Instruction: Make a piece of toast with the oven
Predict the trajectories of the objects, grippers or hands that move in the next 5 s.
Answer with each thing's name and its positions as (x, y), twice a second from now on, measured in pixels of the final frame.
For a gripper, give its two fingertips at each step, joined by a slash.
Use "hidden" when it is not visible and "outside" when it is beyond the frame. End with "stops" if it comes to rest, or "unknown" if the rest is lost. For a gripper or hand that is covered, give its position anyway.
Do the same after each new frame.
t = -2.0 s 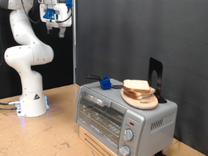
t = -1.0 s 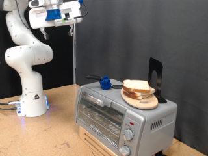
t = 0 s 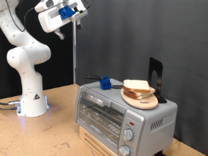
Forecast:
glass oven door with handle: (100, 116) (100, 116) (100, 116) (100, 116) (100, 116) (100, 116) (100, 116) (100, 116) (98, 117) stops
gripper: (65, 37)/(78, 30) (64, 37)/(78, 29) (64, 56)/(78, 48) (64, 74)/(78, 66) (64, 79)/(78, 71) (63, 92)/(78, 84) (67, 96)/(82, 88) (69, 99)/(83, 92) (64, 104)/(78, 97) (61, 108)/(75, 101) (57, 109)/(72, 103)

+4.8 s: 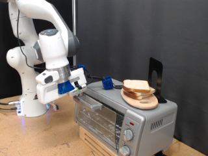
glass oven door with handle: (95, 118) (99, 117) stops
gripper: (60, 108)/(74, 101) (52, 112)/(67, 106) (52, 109)/(68, 102) (58, 96)/(73, 87) (66, 96)/(81, 88) (68, 99)/(83, 92) (70, 100)/(84, 93) (73, 100)/(86, 93) (70, 103)/(83, 96) stops

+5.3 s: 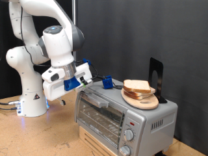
glass oven door with handle: (99, 116) (94, 120) (85, 127) (76, 145) stops
gripper: (66, 103)/(80, 96) (59, 104)/(74, 96) (47, 109)/(64, 102) (41, 120)/(59, 113) (35, 123)/(52, 116) (31, 122)/(48, 115) (22, 112)/(40, 102) (27, 101)/(45, 90) (49, 84)/(62, 74) (58, 76)/(68, 68) (78, 54)/(83, 48)

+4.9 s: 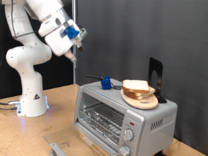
gripper: (76, 59)/(81, 52) (82, 44)/(85, 40) (96, 45)/(97, 42) (101, 52)/(100, 49) (101, 55)/(102, 52) (100, 62)/(102, 58) (102, 70)/(104, 67) (101, 79)/(103, 75) (104, 80)/(105, 76) (104, 81)/(105, 77) (105, 84)/(106, 80)

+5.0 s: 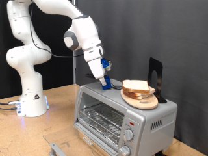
spatula with blue grip block: (109, 83) (109, 82) (109, 82) (110, 78) (109, 71) (107, 66) (100, 64) (93, 66) (88, 69) (82, 73) (78, 75)
gripper: (105, 84)/(106, 80) (107, 85)/(108, 81) (108, 84)/(108, 82) (108, 83)/(109, 81) (107, 70)/(107, 68) (106, 69)/(107, 66) (97, 66)/(99, 63) (87, 70)/(90, 67) (80, 73)/(83, 70) (77, 76)/(80, 73) (73, 79)/(76, 75)

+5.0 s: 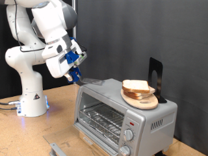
spatula with blue grip block: (78, 75) (78, 77) (82, 77) (88, 79) (94, 78) (96, 78) (97, 78) (96, 80) (95, 81) (97, 80) (98, 79)
gripper: (73, 79)/(76, 75) (71, 80)/(75, 76) (76, 80)/(80, 76) (83, 82)/(87, 78) (88, 82)/(92, 78) (91, 81)/(94, 77) (91, 81)/(94, 77) (91, 83)/(94, 79) (90, 85)/(93, 81) (92, 84)/(95, 80) (93, 83)/(96, 79)

